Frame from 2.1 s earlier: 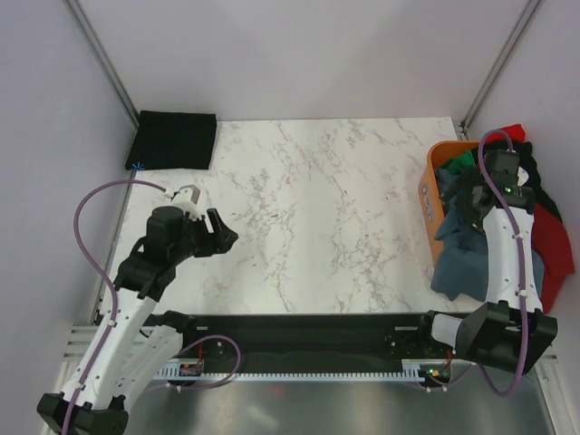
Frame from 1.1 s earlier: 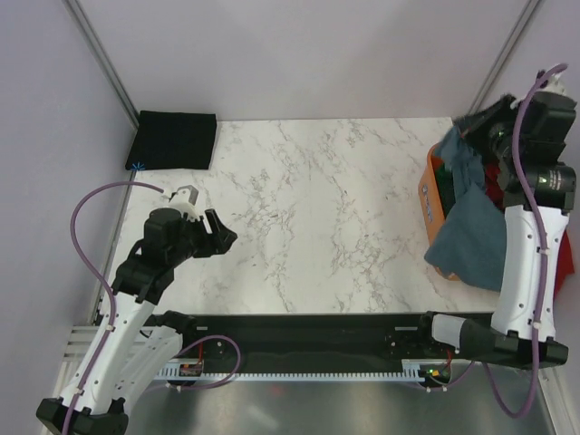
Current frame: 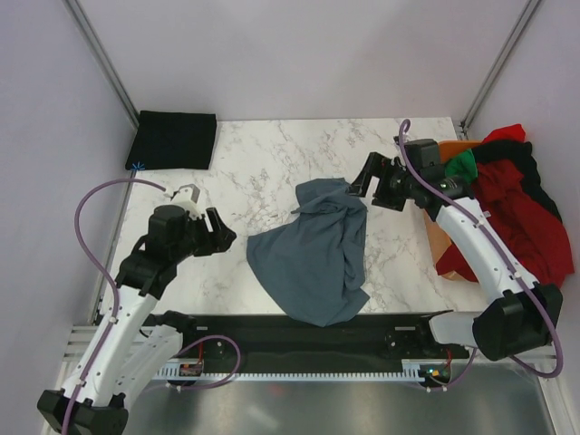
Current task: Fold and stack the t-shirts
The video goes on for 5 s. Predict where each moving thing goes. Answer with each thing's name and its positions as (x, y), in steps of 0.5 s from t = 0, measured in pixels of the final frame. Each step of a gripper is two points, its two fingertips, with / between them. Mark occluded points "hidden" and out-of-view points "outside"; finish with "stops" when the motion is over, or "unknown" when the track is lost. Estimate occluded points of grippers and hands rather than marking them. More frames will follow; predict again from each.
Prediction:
blue-gray t-shirt: (313, 256) (313, 256) (313, 256) (313, 256) (313, 255) (315, 253) (316, 260) (312, 249) (299, 199) (321, 220) (313, 290)
robot's left gripper: (214, 236)/(235, 234) (215, 237)/(235, 234) (214, 236)/(234, 234) (214, 236)/(234, 234) (215, 239)/(236, 234) (230, 254)/(250, 248) (245, 243)/(257, 240) (252, 220)/(252, 220) (197, 147)/(197, 147) (79, 175)/(79, 175) (56, 177)/(56, 177)
robot's right gripper: (347, 191)/(371, 201) (283, 208)/(309, 207) (282, 176)/(304, 172) (294, 186)/(305, 184) (306, 185)/(306, 185) (357, 148)/(357, 148) (352, 183)/(352, 183) (355, 183)/(355, 183) (409, 125)/(409, 125) (547, 153)/(547, 153) outside

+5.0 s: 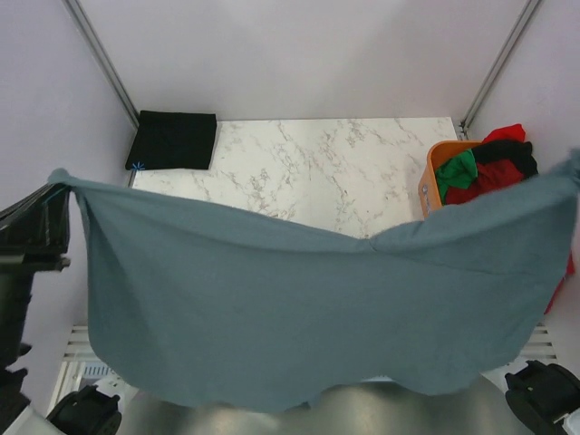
blue-gray t-shirt: (313, 295) (299, 249) (294, 250) (293, 249) (292, 241) (292, 231) stops
robot's left gripper: (65, 172)/(65, 172) (178, 142)/(178, 142) (183, 172)/(205, 163) (199, 223)/(218, 212) (208, 217)/(224, 206) (209, 202)/(225, 190) (182, 256)/(197, 238) (178, 288)/(188, 268) (180, 278)/(180, 278) (183, 268)/(183, 268) (188, 263)/(188, 263)
robot's right gripper: outside (359, 87)/(359, 87) (349, 140)/(376, 145) (328, 192)/(354, 197) (327, 169)/(351, 176) (325, 143)/(349, 150) (326, 197)/(355, 202) (361, 262)/(392, 272) (359, 290)/(387, 299) (345, 332)/(371, 334) (358, 334)/(358, 334)

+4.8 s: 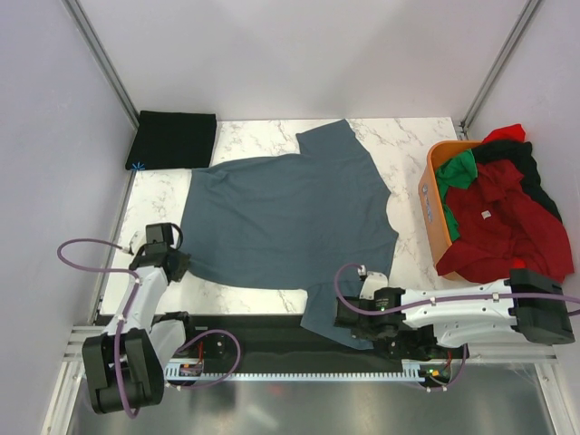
blue-gray t-shirt: (293, 228) (295, 224) (294, 208) (295, 198) (295, 195) (295, 195) (295, 195) (294, 194) (294, 176) (297, 224) (292, 234)
robot's left gripper: (185, 267)/(185, 267) (189, 245)/(189, 245) (188, 225)/(188, 225) (186, 210)/(186, 210) (184, 213)/(205, 194) (180, 246)/(200, 225) (183, 252)/(201, 230) (194, 228)/(194, 228) (171, 182)/(171, 182) (184, 252)/(184, 252) (169, 261)/(182, 233)
robot's right gripper: (358, 334)/(359, 334) (343, 305)/(343, 305) (360, 218)/(360, 218) (368, 184)/(368, 184) (354, 151)/(379, 158) (372, 223)/(398, 230) (370, 230)/(393, 238) (380, 230)/(380, 230) (389, 166)/(389, 166) (393, 261)/(393, 261) (382, 245)/(404, 259)

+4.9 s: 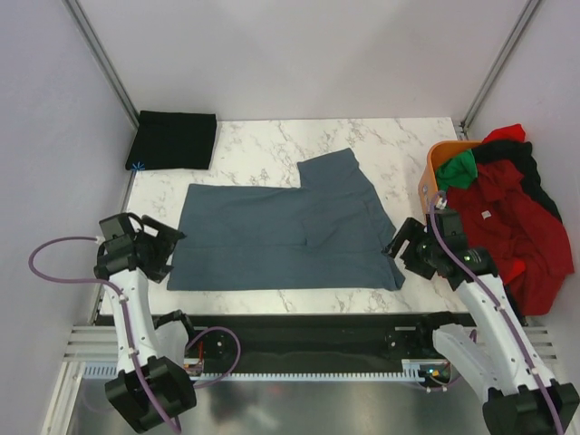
blue-gray t-shirt: (292, 234) (292, 234) (292, 234) (292, 234) (292, 234) (292, 235) (292, 235) (292, 235) (288, 242) (286, 248) (286, 251)
robot's left gripper: (171, 265)/(183, 236) (171, 245)/(193, 225) (175, 243)/(198, 226) (177, 243)/(200, 227) (173, 200)/(195, 185) (183, 187)/(194, 180) (191, 187)/(192, 186) (188, 182)/(188, 182) (179, 200)/(179, 200) (174, 209)/(174, 209) (154, 235)/(177, 219)
robot's right gripper: (383, 251)/(404, 265) (357, 161)/(379, 171) (340, 148)/(358, 155) (342, 149)/(347, 150) (341, 156)/(341, 156) (335, 156)/(335, 156) (336, 171)/(336, 171) (341, 158)/(341, 158) (356, 185)/(356, 185) (368, 198)/(368, 198) (370, 234)/(389, 240)

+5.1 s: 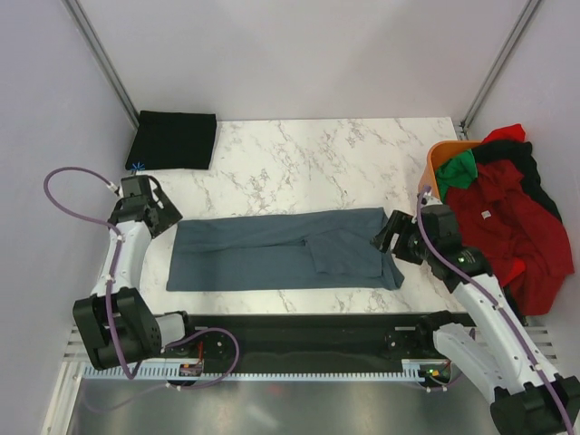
blue-gray t-shirt: (286, 252) (286, 252) (286, 247) (282, 221) (300, 228) stops
robot's left gripper: (150, 237)/(174, 220) (191, 221)/(217, 212) (204, 252)/(230, 244) (237, 260)/(259, 252) (293, 288)/(313, 276) (291, 262)/(312, 249) (253, 275)/(277, 265) (244, 300)/(267, 292) (251, 306)/(270, 299) (262, 303)/(262, 303) (263, 300)/(263, 300)
robot's right gripper: (371, 241)/(393, 249) (349, 243)/(372, 251) (339, 243)/(360, 255) (322, 171)/(341, 180) (304, 150)/(322, 161) (286, 155)/(306, 161) (320, 183)/(345, 185) (334, 300)/(353, 300) (331, 309)/(338, 309) (334, 309)/(334, 309) (337, 309)/(337, 309)

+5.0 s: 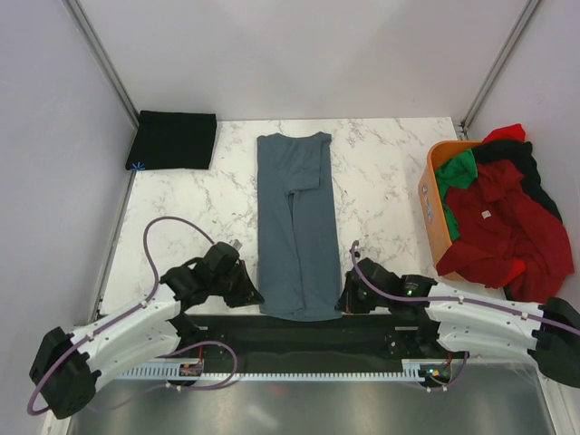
blue-gray t-shirt: (297, 227) (295, 209) (295, 193) (295, 192) (295, 191) (295, 191) (295, 191) (295, 191) (296, 193) (299, 206) (301, 233)
robot's left gripper: (262, 299)/(262, 299) (266, 265)/(266, 265) (263, 215)/(263, 215) (263, 201)/(263, 201) (256, 187)/(266, 181) (242, 206)/(259, 198) (247, 241)/(263, 234) (251, 249)/(266, 243) (264, 244)/(264, 244) (267, 251)/(267, 251) (255, 262)/(255, 262)
robot's right gripper: (336, 308)/(336, 308) (325, 255)/(325, 255) (328, 209)/(328, 209) (325, 194)/(325, 194) (318, 171)/(337, 176) (335, 203)/(355, 208) (330, 240)/(346, 245) (330, 241)/(338, 244) (333, 243)/(334, 243) (343, 251)/(343, 251) (357, 264)/(357, 264)

